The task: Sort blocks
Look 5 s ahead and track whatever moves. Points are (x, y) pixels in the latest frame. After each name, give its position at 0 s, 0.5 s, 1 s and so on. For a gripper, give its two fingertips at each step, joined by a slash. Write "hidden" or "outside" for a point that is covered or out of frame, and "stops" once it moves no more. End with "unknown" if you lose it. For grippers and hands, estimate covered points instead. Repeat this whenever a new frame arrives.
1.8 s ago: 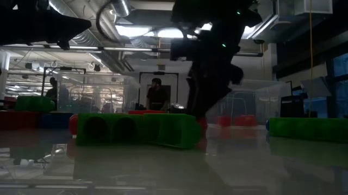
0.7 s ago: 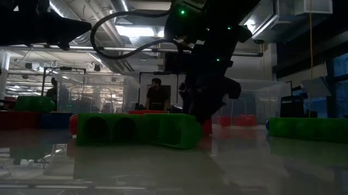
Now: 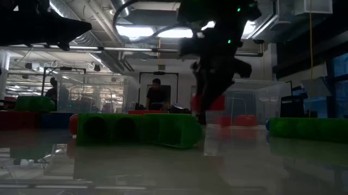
red block: (208, 103) (220, 76) (232, 75) (241, 97) (231, 115) (235, 116) stops
red block: (147, 119) (147, 119) (147, 119) (147, 119) (147, 119) (147, 119) (147, 119) (147, 119) (147, 119) (146, 118) (166, 89)
robot's right gripper: (203, 107)/(198, 104) (214, 78)/(212, 76) (228, 80)/(227, 77) (237, 83)/(238, 79) (220, 77)/(219, 77) (196, 59)/(193, 57) (171, 66)/(159, 62) (164, 97)/(152, 94) (154, 105)/(149, 103) (157, 121)/(153, 118) (166, 115)/(166, 115)

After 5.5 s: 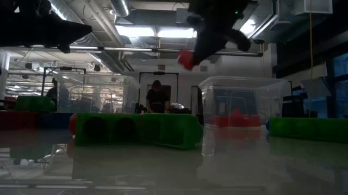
red block: (187, 60) (210, 68) (228, 92) (231, 113) stops
red block: (153, 125) (153, 125) (153, 125) (153, 125) (153, 125) (153, 125) (153, 125) (153, 125) (153, 125) (157, 103) (187, 67)
robot's right gripper: (195, 63)/(195, 63) (226, 64)/(226, 64) (229, 75)/(228, 74) (207, 61)/(204, 60) (184, 55)/(177, 54) (160, 81)/(148, 84) (163, 113)/(146, 113) (164, 137)/(148, 131) (158, 140)/(148, 135) (163, 111)/(154, 107) (195, 70)/(190, 67)

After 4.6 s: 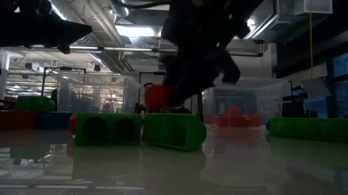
red block: (159, 96) (194, 60) (220, 65) (225, 96) (226, 117) stops
robot's right gripper: (169, 102)/(160, 98) (201, 65)/(196, 62) (224, 70)/(223, 66) (226, 74)/(226, 69) (197, 52)/(195, 51) (161, 57)/(153, 57) (143, 95)/(136, 89) (139, 93)/(136, 86) (126, 109)/(121, 100) (127, 130)/(123, 116) (121, 130)/(119, 114)

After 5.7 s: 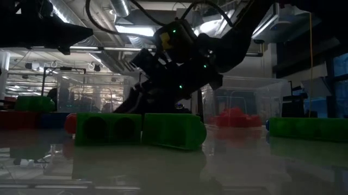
red block: hidden hidden (171, 61) (195, 65) (236, 81) (250, 115) (251, 120) stops
robot's left gripper: (92, 33)/(92, 33) (93, 34)/(93, 33) (93, 34)/(93, 34) (93, 34)/(93, 34) (93, 34)/(93, 34) (94, 38)/(94, 38) (97, 66)/(97, 66) (80, 79)/(80, 79) (33, 112)/(33, 112) (63, 128)/(63, 128) (84, 132)/(84, 132)
robot's right gripper: (108, 132)/(109, 119) (108, 133)/(108, 123) (140, 91)/(137, 82) (205, 61)/(204, 54) (224, 73)/(224, 65) (208, 64)/(204, 63) (180, 19)/(169, 15) (171, 21)/(159, 17) (118, 86)/(114, 75) (102, 104)/(102, 92) (105, 120)/(107, 106)

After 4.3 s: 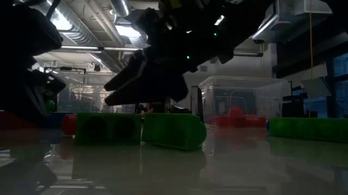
red block: (235, 115) (235, 115) (235, 115) (235, 115) (235, 115) (235, 115) (236, 115) (239, 116) (241, 117) stops
red block: (79, 125) (90, 125) hidden hidden hidden hidden (188, 56) (207, 88) (223, 114) (226, 115) (228, 115)
robot's left gripper: (46, 124)/(46, 124) (78, 132)/(78, 132) (86, 132)/(86, 132) (90, 128)/(90, 128) (88, 129)/(88, 129) (71, 129)/(71, 129) (71, 129)/(71, 129) (73, 128)/(73, 128) (73, 128)/(73, 128) (80, 118)/(80, 118) (78, 111)/(78, 111)
robot's right gripper: (105, 101)/(104, 88) (101, 116)/(102, 102) (107, 123)/(107, 108) (100, 131)/(101, 115) (102, 130)/(102, 124) (135, 86)/(134, 82) (198, 56)/(197, 52) (215, 71)/(217, 67) (208, 70)/(209, 65) (161, 48)/(158, 48) (107, 94)/(109, 93)

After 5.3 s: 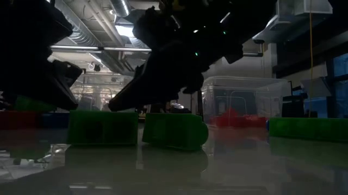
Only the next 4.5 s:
red block: hidden (117, 128) hidden hidden hidden hidden (126, 128) (129, 127) (133, 127) (144, 112)
green two-stud block: (103, 128) (92, 132) (85, 134) stops
robot's left gripper: (73, 108)/(73, 108) (70, 105)/(70, 105) (74, 109)/(74, 109) (66, 116)/(66, 116) (66, 115)/(66, 115) (62, 125)/(62, 125) (87, 135)/(87, 135) (89, 135)/(89, 135) (88, 135)/(88, 135) (85, 136)/(85, 136)
robot's right gripper: (109, 108)/(110, 104) (114, 128)/(115, 118) (111, 136)/(113, 125) (102, 126)/(104, 116) (102, 125)/(104, 115) (102, 125)/(104, 115) (103, 125)/(102, 117) (111, 137)/(110, 128) (114, 137)/(113, 131) (128, 111)/(126, 107)

